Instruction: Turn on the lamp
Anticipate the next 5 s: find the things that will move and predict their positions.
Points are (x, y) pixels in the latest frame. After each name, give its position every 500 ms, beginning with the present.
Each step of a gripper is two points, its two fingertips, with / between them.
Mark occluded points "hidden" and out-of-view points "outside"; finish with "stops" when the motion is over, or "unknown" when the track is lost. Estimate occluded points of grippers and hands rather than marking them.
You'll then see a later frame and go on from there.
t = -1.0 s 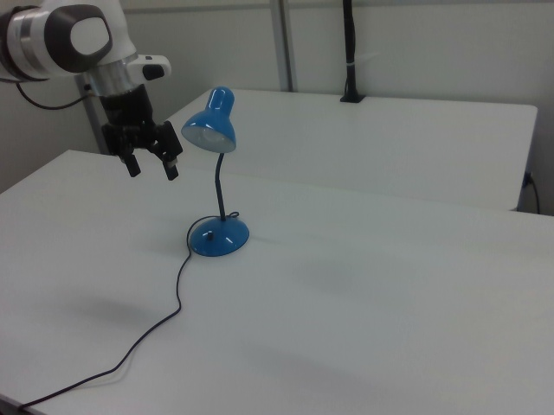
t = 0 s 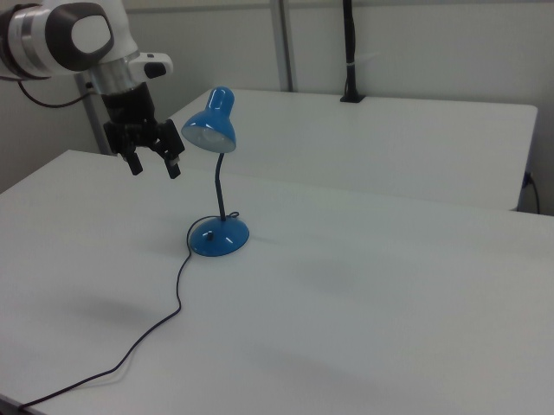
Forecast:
gripper: (175, 176)/(141, 173) (176, 176)/(143, 174) (167, 181)/(155, 180) (161, 182)/(161, 182) (166, 190)/(166, 190) (185, 222)/(185, 222) (192, 236)/(192, 236) (200, 235)/(200, 235) (206, 227)/(205, 227) (208, 230)/(207, 230) (209, 231)/(209, 231)

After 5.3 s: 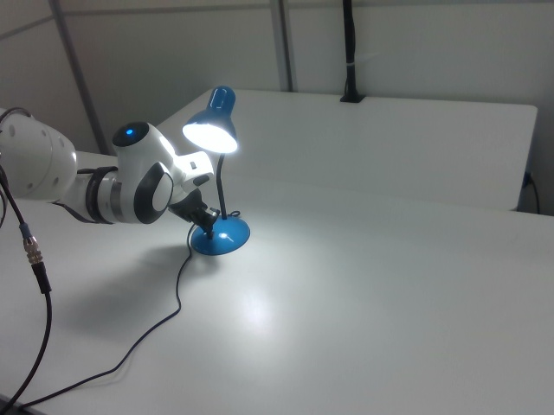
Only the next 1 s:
gripper: (210, 230)/(210, 230) (198, 238)/(197, 238) (171, 213)/(165, 212)

